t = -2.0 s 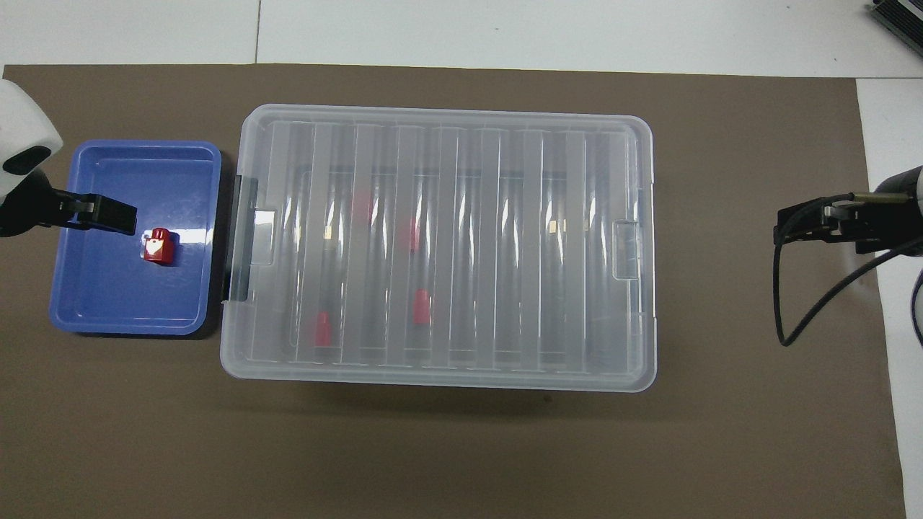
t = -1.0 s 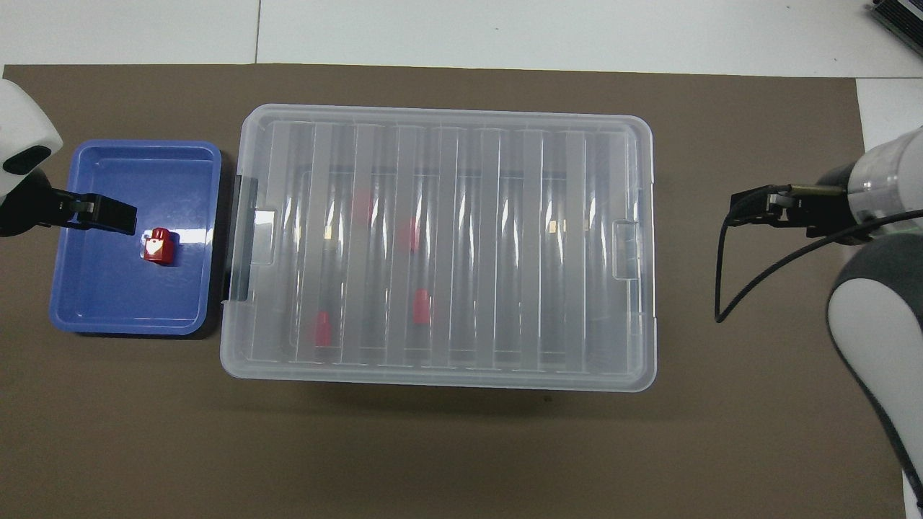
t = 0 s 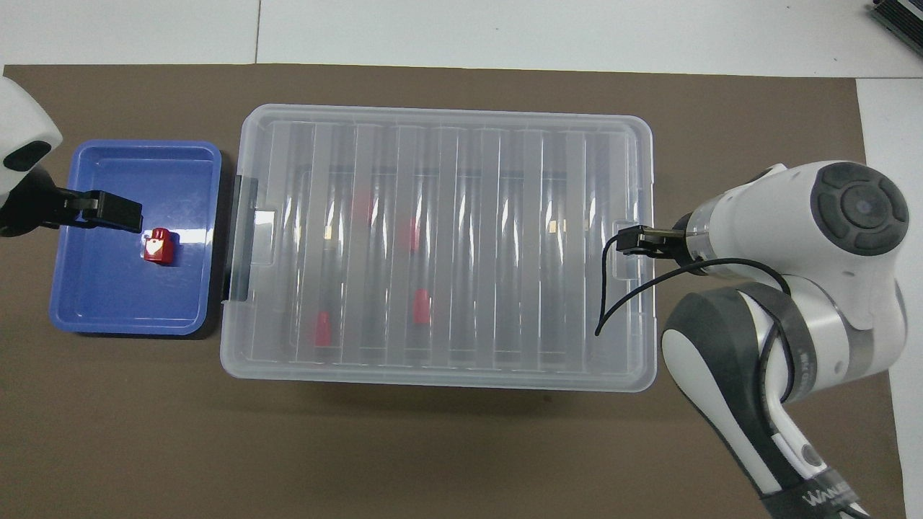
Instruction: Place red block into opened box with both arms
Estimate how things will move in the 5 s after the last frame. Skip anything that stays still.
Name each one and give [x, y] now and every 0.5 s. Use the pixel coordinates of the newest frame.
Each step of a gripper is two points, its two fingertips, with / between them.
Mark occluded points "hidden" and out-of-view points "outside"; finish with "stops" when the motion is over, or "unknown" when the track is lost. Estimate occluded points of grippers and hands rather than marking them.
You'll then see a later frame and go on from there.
clear plastic box lid: [444, 248] [456, 248] [500, 250] [548, 251] [584, 251] [594, 252] [605, 253] stops
red block: [159, 247] [159, 247] [159, 247] [159, 247] [159, 247] [159, 247] [159, 247] [155, 248] [130, 244] [151, 208] [267, 203]
robot's left gripper: [132, 221]/[54, 218] [138, 221]/[61, 219] [133, 221]/[55, 220] [79, 217]/[1, 225] [136, 211]/[77, 214] [157, 223]/[104, 227] [171, 246]/[120, 250] [167, 249]/[140, 250] [146, 248]/[126, 251] [157, 191]/[139, 207] [301, 194]/[284, 210]
robot's right gripper: [687, 256]/[628, 247] [708, 265]/[650, 257] [753, 263]/[694, 258] [798, 261]/[740, 260] [833, 263]/[774, 263] [843, 265]/[784, 264] [855, 268]/[796, 265] [865, 262]/[803, 259] [866, 247]/[798, 242] [869, 222]/[790, 211] [879, 223]/[799, 211]

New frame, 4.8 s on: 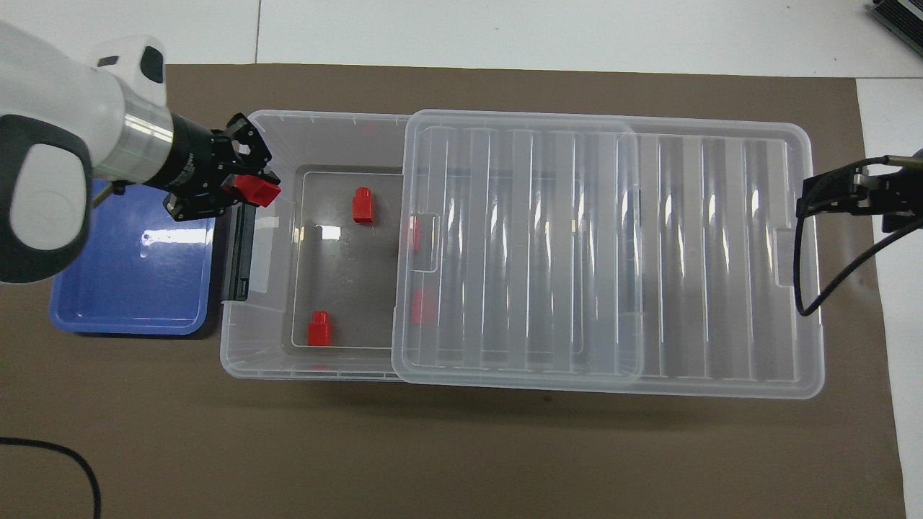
clear plastic box lid: [607, 254] [607, 254] [607, 254] [607, 254] [607, 254] [607, 254] [607, 254] [607, 254] [607, 254] [601, 252] [560, 250]
red block: [254, 189] [298, 236] [330, 264] [339, 270] stops
robot's left gripper: [274, 178]/[257, 196] [317, 232]/[299, 244] [345, 260]/[327, 268] [346, 269]/[328, 276] [347, 270]/[330, 276] [355, 269]/[329, 278] [349, 264]/[318, 275] [301, 251]/[261, 266] [117, 244]/[37, 264] [75, 266]/outside [95, 263]/[16, 268]
robot's right gripper: [880, 221]/[800, 208] [868, 234]/[790, 221] [867, 236]/[789, 222] [867, 233]/[789, 220] [866, 228]/[788, 214] [867, 224]/[795, 211] [843, 217]/[831, 214] [854, 229]/[853, 229] [838, 245]/[838, 244] [822, 251]/[822, 251] [778, 242]/[777, 242]

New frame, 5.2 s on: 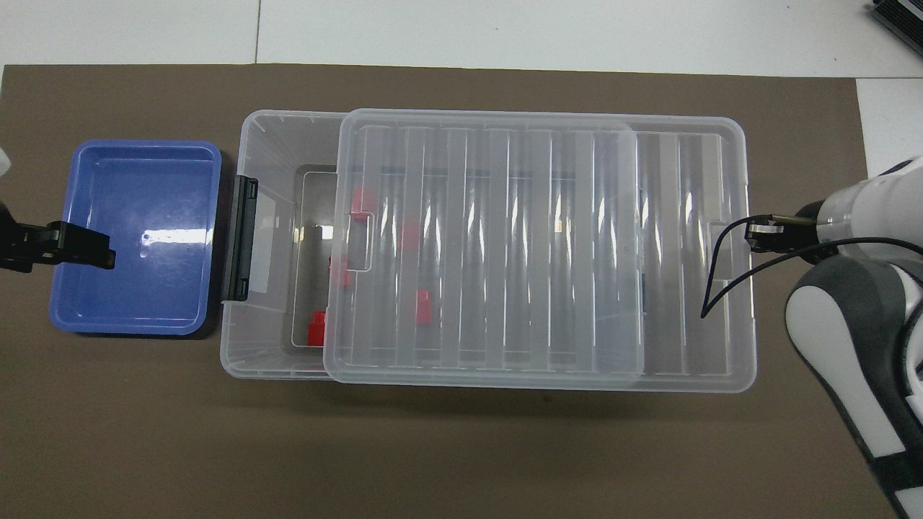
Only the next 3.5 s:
clear plastic box lid: [541, 249] [481, 248] [444, 247] [434, 247] stops
robot's left gripper: [104, 258]/[25, 262] [113, 251]/[35, 253] [119, 250]/[42, 252] [135, 251]/[58, 250] [127, 250]/[50, 251] stops
robot's right gripper: [757, 243]/[756, 243] [694, 252]/[693, 252] [654, 261]/[654, 261] [664, 257]/[663, 257] [754, 256]/[714, 245] [869, 236]/[796, 216] [885, 233]/[807, 218] [878, 240]/[800, 226]

